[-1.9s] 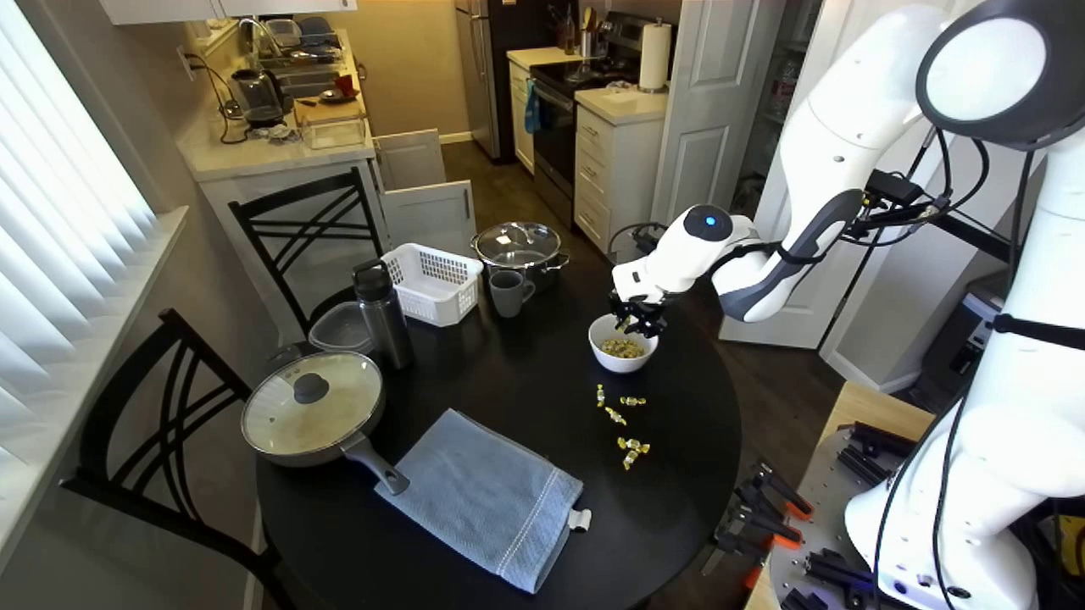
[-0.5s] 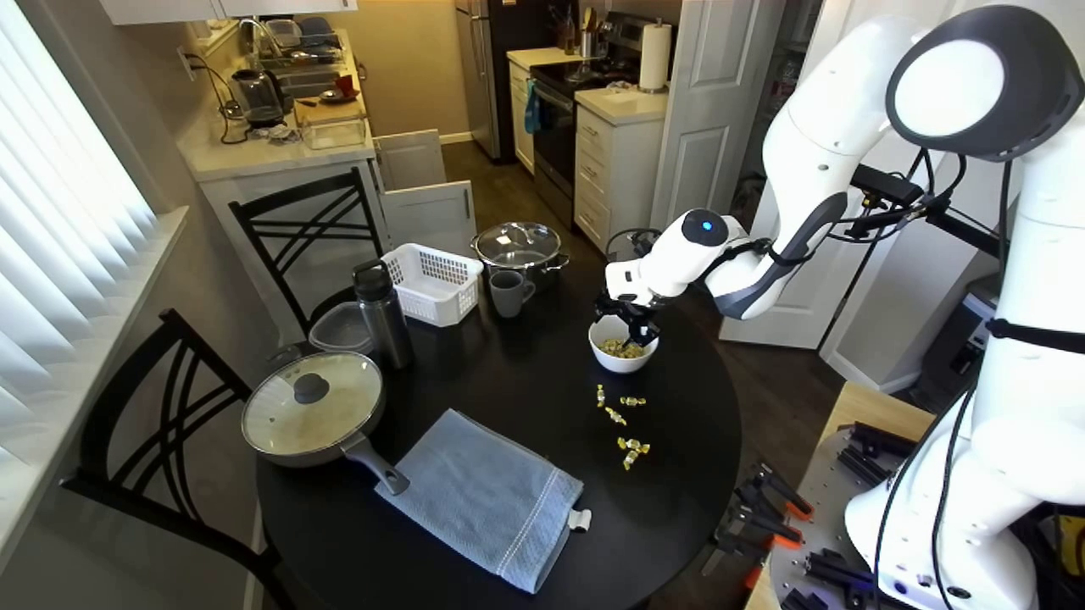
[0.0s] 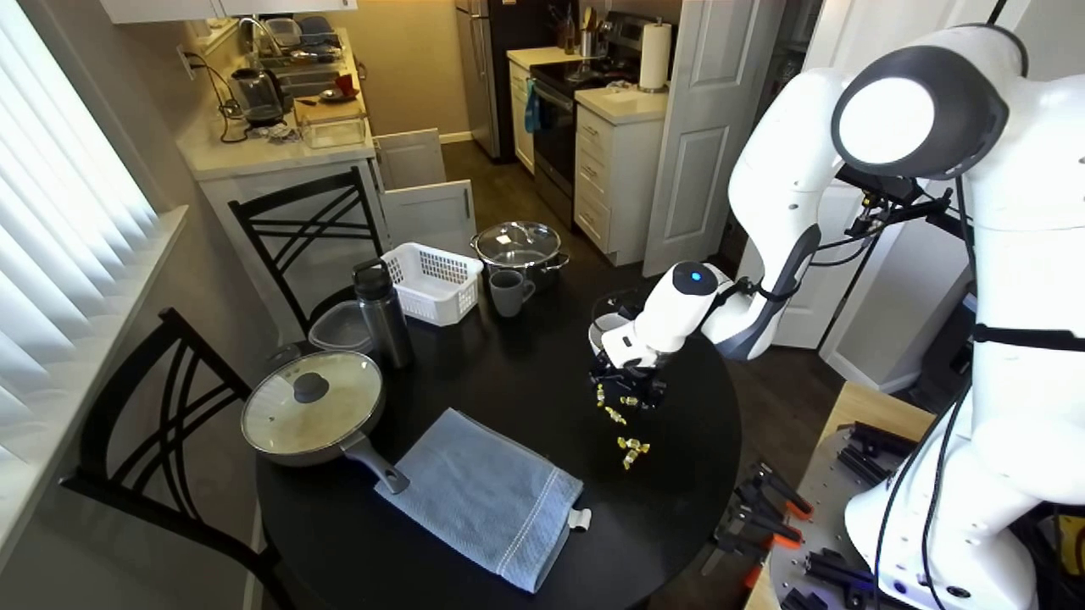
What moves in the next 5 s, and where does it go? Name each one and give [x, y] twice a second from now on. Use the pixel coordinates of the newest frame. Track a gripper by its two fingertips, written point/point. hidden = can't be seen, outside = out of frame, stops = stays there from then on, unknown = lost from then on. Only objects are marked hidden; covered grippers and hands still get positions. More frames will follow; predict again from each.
yellow wrapped candy: [615, 415] [615, 415] [615, 415] [615, 415] [615, 413] [606, 383] [604, 359] [611, 353] [619, 347] hidden hidden
gripper: [597, 389]/[634, 409] [614, 424]/[654, 438] [607, 411]/[646, 425] [610, 413]/[634, 424] [614, 414]/[622, 418] [603, 389]/[610, 393] [597, 327]/[603, 332] [617, 314]/[624, 320] [626, 310]/[637, 320] [610, 324]/[637, 348] [603, 364]/[639, 386]

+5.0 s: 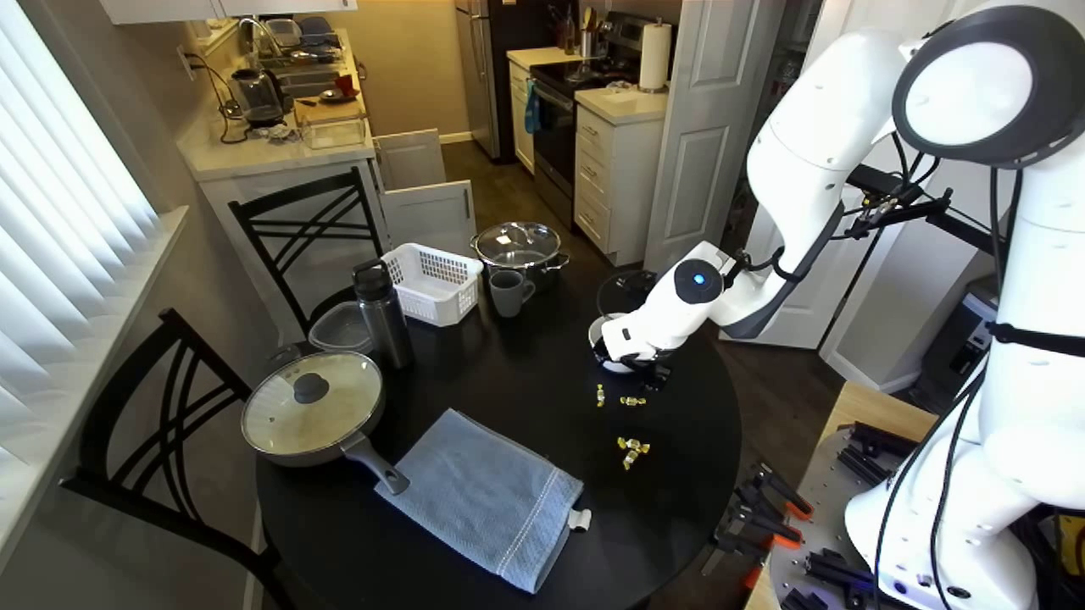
yellow wrapped candy: [631, 457] [631, 457] [631, 457] [631, 457] [639, 456] [628, 422] [613, 377] [622, 336] [623, 343] [624, 349] hidden
gripper: [603, 364]/[639, 386] [606, 412]/[648, 427] [612, 437]/[655, 449] [623, 455]/[651, 462] [637, 457]/[644, 459] [628, 444]/[635, 446] [607, 371]/[613, 375] [618, 324]/[624, 328] [630, 323]/[635, 328] [629, 317]/[635, 325] [613, 333]/[631, 356]

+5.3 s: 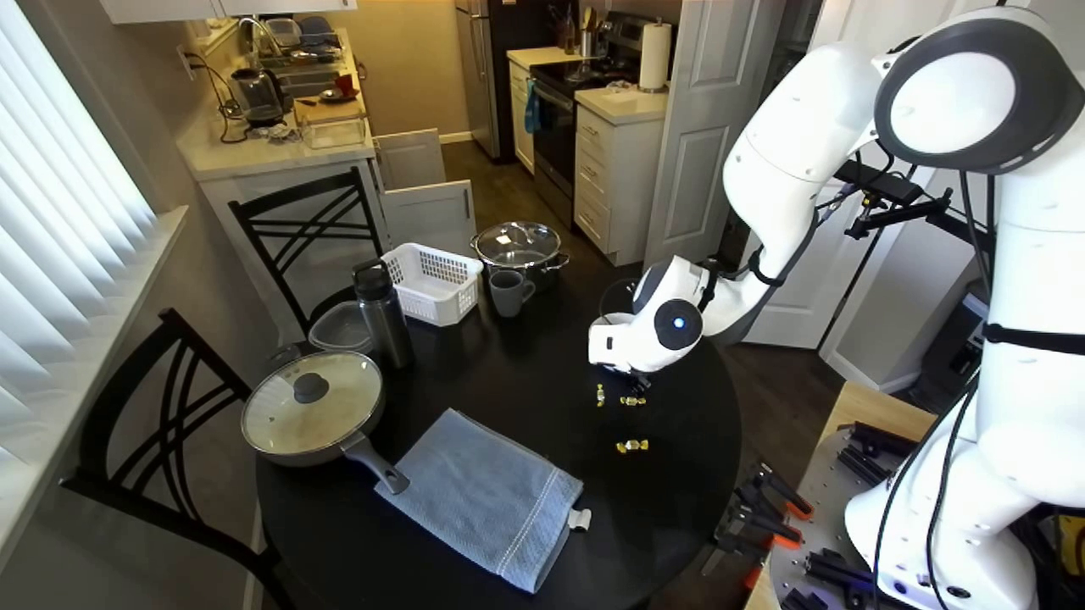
gripper: [599, 353]/[625, 384] [604, 396]/[635, 425] [616, 425]/[650, 452] [617, 431]/[652, 457] [608, 420]/[641, 448] [606, 428]/[641, 456] [611, 437]/[645, 465] [610, 430]/[641, 458] [614, 436]/[631, 451] [617, 434]/[635, 449] [612, 423]/[643, 451]

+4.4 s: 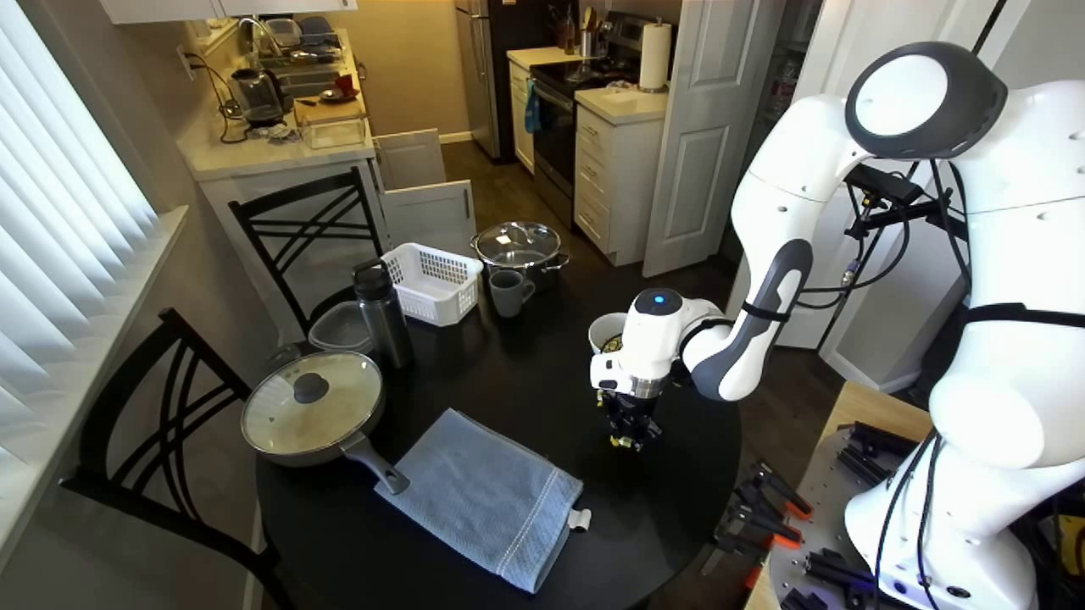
yellow wrapped candy: [626, 442] [626, 442] [626, 442] [625, 443] [623, 444] [614, 411] [623, 352] [630, 330] [628, 339] stops
gripper: [618, 436]/[633, 449] [613, 425]/[642, 451] [618, 427]/[642, 448] [626, 437]/[634, 445] [627, 440]/[632, 445] [614, 416]/[619, 421] [621, 340]/[626, 345] [647, 308]/[650, 314] [651, 305]/[654, 311] [645, 307]/[650, 318] [626, 320]/[640, 349]

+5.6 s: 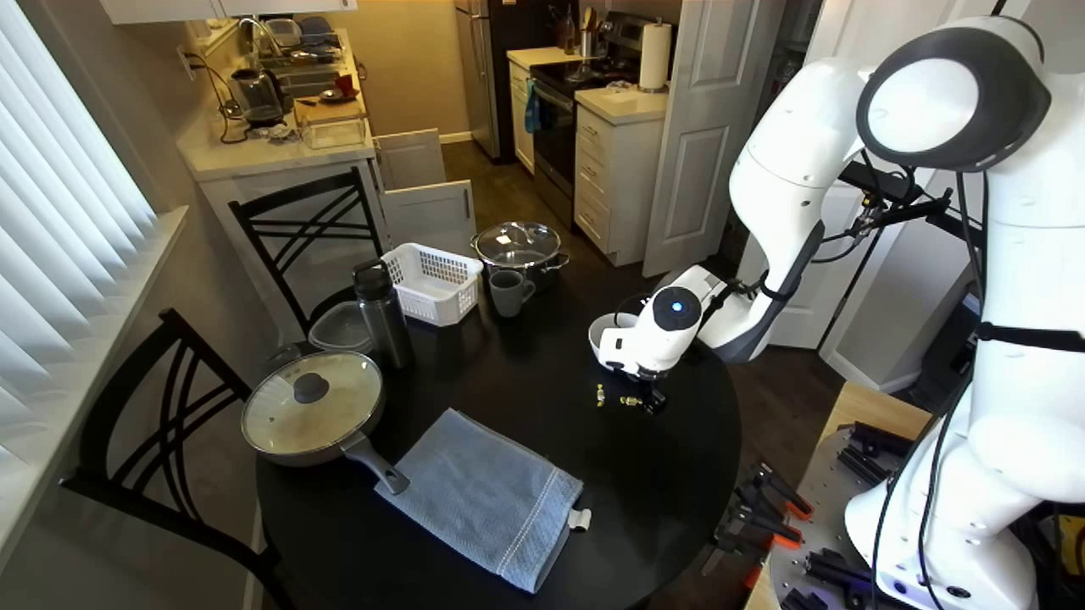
yellow wrapped candy: [632, 400] [632, 400] [632, 401] [632, 402] [629, 403] [621, 402] [617, 359] [622, 344] [622, 346] [622, 346] hidden
gripper: [617, 374]/[643, 406] [626, 389]/[653, 419] [624, 391]/[650, 420] [626, 400]/[640, 416] [628, 403]/[632, 408] [618, 401]/[622, 406] [606, 356]/[610, 361] [616, 319]/[619, 324] [619, 312]/[628, 328] [597, 336]/[620, 368] [606, 397]/[640, 422]

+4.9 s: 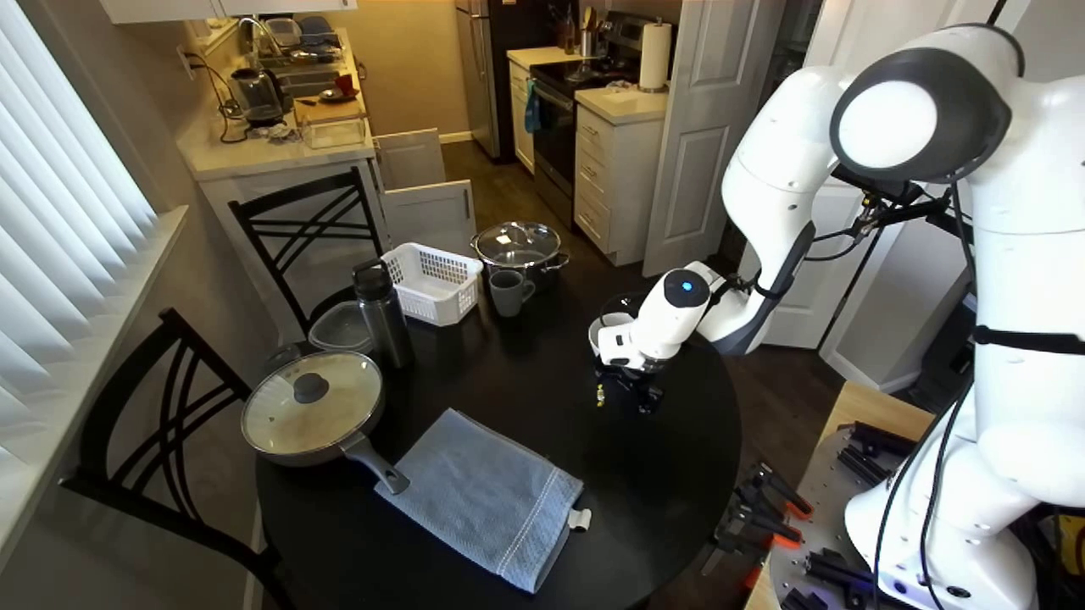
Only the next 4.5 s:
yellow wrapped candy: [600, 395] [600, 395] [600, 395] [600, 395] [600, 395] [599, 395] [598, 395] [596, 394] [588, 386] [593, 330]
gripper: [601, 382]/[633, 409] [609, 410]/[644, 432] [599, 400]/[634, 421] [583, 378]/[616, 399] [579, 376]/[613, 393] [580, 381]/[615, 396] [589, 388]/[609, 396] [597, 392]/[603, 394] [587, 384]/[594, 387] [596, 321]/[602, 324]

